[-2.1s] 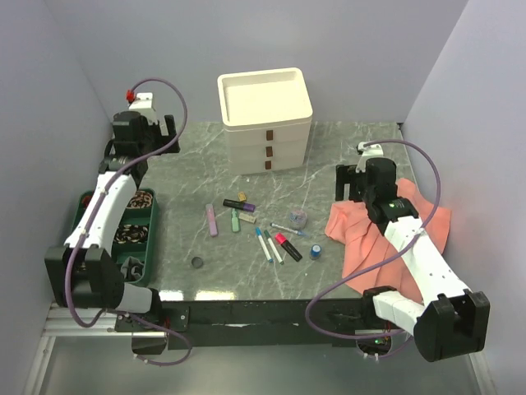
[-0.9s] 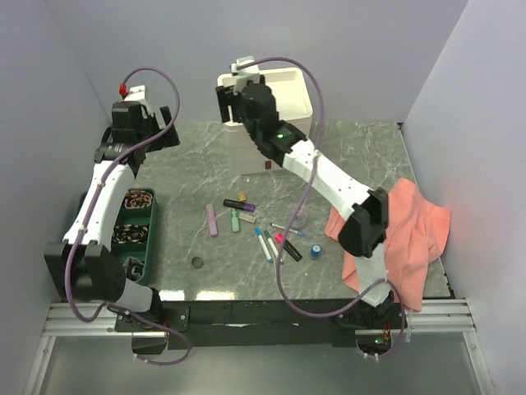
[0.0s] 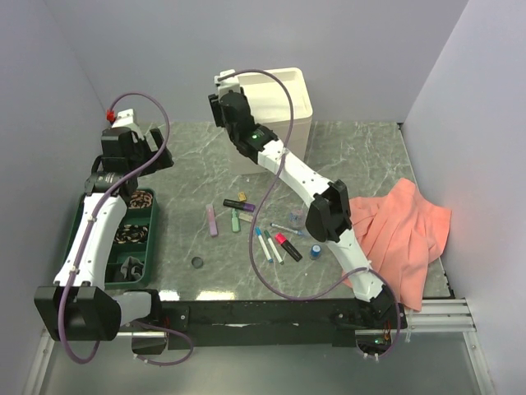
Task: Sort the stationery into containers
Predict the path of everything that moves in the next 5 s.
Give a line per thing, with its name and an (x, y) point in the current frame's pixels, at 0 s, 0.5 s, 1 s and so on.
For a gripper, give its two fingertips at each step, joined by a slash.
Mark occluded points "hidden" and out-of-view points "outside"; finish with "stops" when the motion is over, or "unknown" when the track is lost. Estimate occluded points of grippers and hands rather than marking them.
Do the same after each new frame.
robot's left gripper: (141, 162)/(170, 154) (143, 162)/(171, 154) (145, 163)/(173, 155) (150, 162)/(177, 155) (174, 154)/(197, 151) (172, 131)/(186, 126) (198, 143)/(206, 135) (201, 142)/(208, 132) stops
robot's right gripper: (219, 109)/(233, 105) (221, 115)/(225, 113) (222, 122)/(225, 120) (229, 129)/(232, 127) (242, 131)/(264, 120) (292, 165)/(307, 177) (291, 169)/(295, 180) (281, 161)/(283, 169) (278, 160)/(279, 167) stops

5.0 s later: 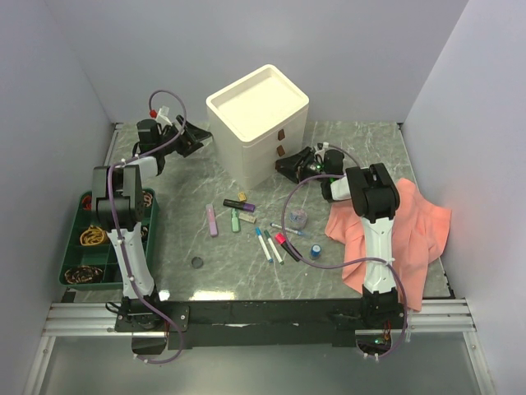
cream drawer with brown handle: (266, 157) (266, 157) (266, 157) (266, 157) (266, 157) (266, 157) (266, 157) (271, 161) (283, 171) (287, 174) (287, 174)
robot's left gripper: (203, 144)/(211, 134) (204, 145)/(212, 135) (205, 145)/(213, 135) (205, 148)/(214, 138) (204, 151)/(215, 141) (202, 151)/(213, 141) (202, 151)/(213, 140) (196, 149)/(210, 141) (183, 154)/(202, 151) (180, 167)/(200, 165) (197, 198)/(213, 199)
robot's right gripper: (276, 162)/(277, 170) (275, 165)/(276, 171) (277, 165)/(277, 166) (288, 172)/(288, 172) (286, 162)/(287, 167) (278, 163)/(280, 169) (277, 165)/(278, 167) (287, 170)/(287, 170) (303, 185)/(303, 185) (308, 181)/(312, 186) (319, 184)/(329, 184)

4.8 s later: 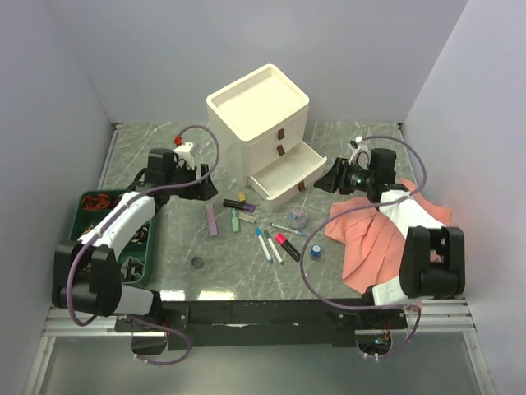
small mint green highlighter: (235, 221) (235, 221) (235, 221) (232, 222) hidden hidden hidden (282, 182) stops
robot's left gripper: (197, 189)/(216, 191) (216, 214)/(228, 215) (226, 221)/(242, 222) (235, 220)/(236, 220) (244, 201)/(245, 201) (277, 172)/(278, 173) (273, 160)/(284, 173) (246, 212)/(246, 229) (247, 222)/(245, 237) (251, 212)/(250, 226) (252, 215)/(251, 225)
robot's right gripper: (315, 184)/(323, 184) (325, 187)/(337, 186) (328, 194)/(341, 192) (329, 196)/(341, 194) (331, 196)/(343, 195) (338, 194)/(350, 194) (340, 193)/(352, 193) (337, 197)/(349, 197) (336, 199)/(348, 199) (338, 201)/(349, 201) (339, 203)/(350, 203)

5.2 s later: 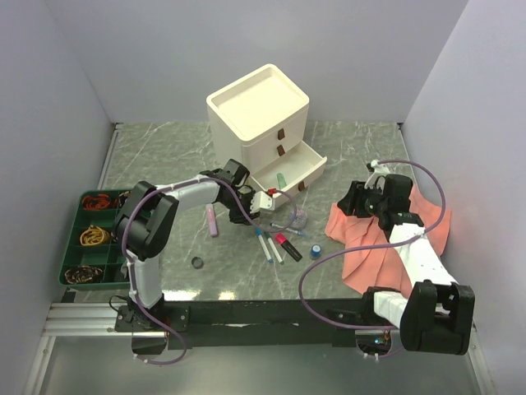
small yellow sharpener: hidden hidden (242, 196) (242, 196) (242, 196) (242, 196) (242, 196) hidden hidden hidden (269, 177)
robot's left gripper: (252, 218)/(251, 225) (253, 214)/(253, 214) (283, 169)/(284, 174) (264, 162)/(272, 181) (222, 178)/(236, 191) (231, 179)/(243, 191) (233, 184)/(244, 196) (232, 186)/(244, 198) (239, 188)/(249, 200) (241, 196)/(245, 201) (250, 183)/(253, 188)
robot's right gripper: (339, 203)/(350, 203) (342, 195)/(353, 194) (345, 192)/(357, 193) (350, 194)/(362, 195) (349, 196)/(361, 198) (354, 197)/(366, 199) stops

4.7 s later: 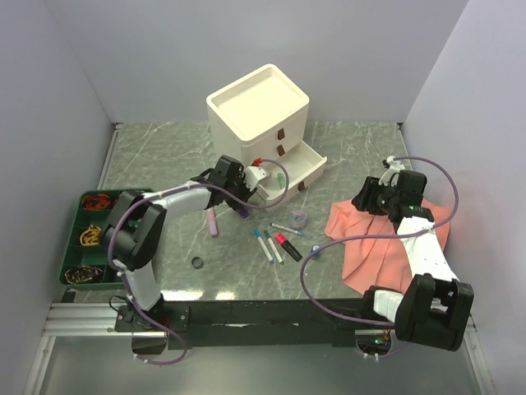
robot's left gripper: (242, 198)/(246, 203) (263, 174)/(267, 179) (272, 175)/(279, 185) (264, 127)/(278, 143) (194, 63)/(194, 63) (184, 71)/(184, 71) (198, 78)/(198, 78) (194, 84)/(194, 84) (197, 88)/(197, 88) (203, 111)/(203, 111) (198, 111)/(198, 111)
robot's right gripper: (353, 201)/(365, 202) (353, 199)/(364, 201) (353, 199)/(365, 201) (349, 192)/(354, 194) (321, 169)/(321, 169) (315, 177)/(315, 177) (307, 176)/(307, 176) (289, 164)/(289, 164) (293, 163)/(293, 163) (302, 165)/(302, 165) (304, 175)/(304, 175)

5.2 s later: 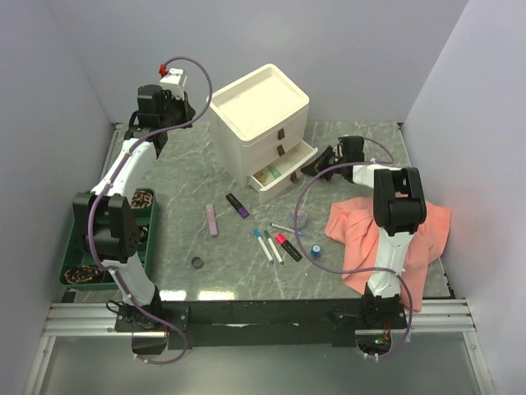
cream drawer with brown handle: (279, 168) (274, 163) (268, 159) stops
robot's right gripper: (303, 170)/(303, 170) (295, 167)/(295, 167) (283, 163)/(283, 163) (281, 161)/(281, 161) (295, 161)/(299, 169) (289, 147)/(291, 151) (282, 151)/(283, 156) (280, 150)/(281, 155) (281, 156)/(281, 156) (285, 151)/(287, 155) (282, 150)/(284, 154)

